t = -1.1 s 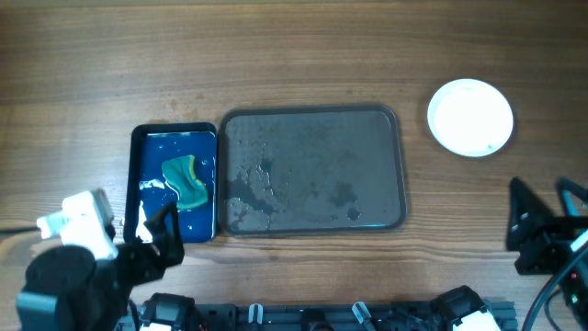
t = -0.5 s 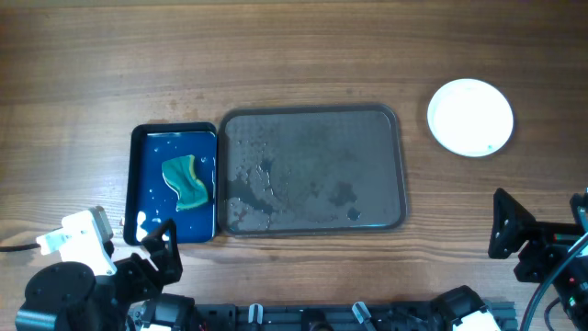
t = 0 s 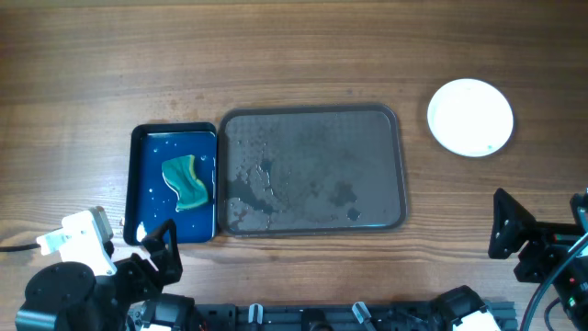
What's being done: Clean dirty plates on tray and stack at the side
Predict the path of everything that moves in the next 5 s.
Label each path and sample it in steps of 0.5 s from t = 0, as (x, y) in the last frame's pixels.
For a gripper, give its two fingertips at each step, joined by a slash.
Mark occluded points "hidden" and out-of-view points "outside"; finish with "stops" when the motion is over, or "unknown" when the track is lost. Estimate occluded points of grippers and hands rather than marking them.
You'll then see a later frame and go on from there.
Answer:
robot's left gripper: (113, 238)/(170, 220) (100, 187)/(158, 172) (101, 165)/(156, 163) (117, 162)/(169, 163) (124, 162)/(174, 165) (151, 175)/(193, 169) (153, 180)/(195, 172) stops
robot's right gripper: (498, 192)/(572, 198) (498, 192)/(572, 198) (498, 192)/(572, 198) (498, 192)/(572, 198) (498, 192)/(572, 198) (498, 192)/(572, 198) (498, 192)/(572, 198) (498, 192)/(572, 198) (519, 187)/outside (497, 176)/(553, 182) (443, 160)/(484, 158)

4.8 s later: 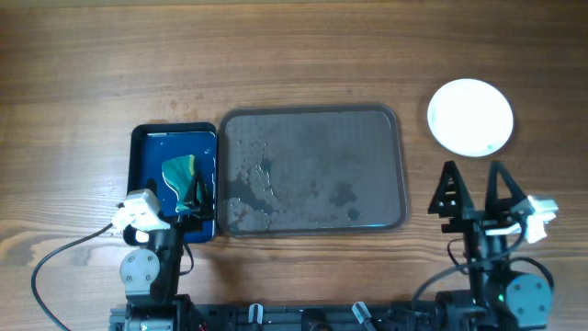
robot's right gripper: (449, 162)/(492, 161) (432, 162)/(475, 156) (404, 175)/(449, 166) stops

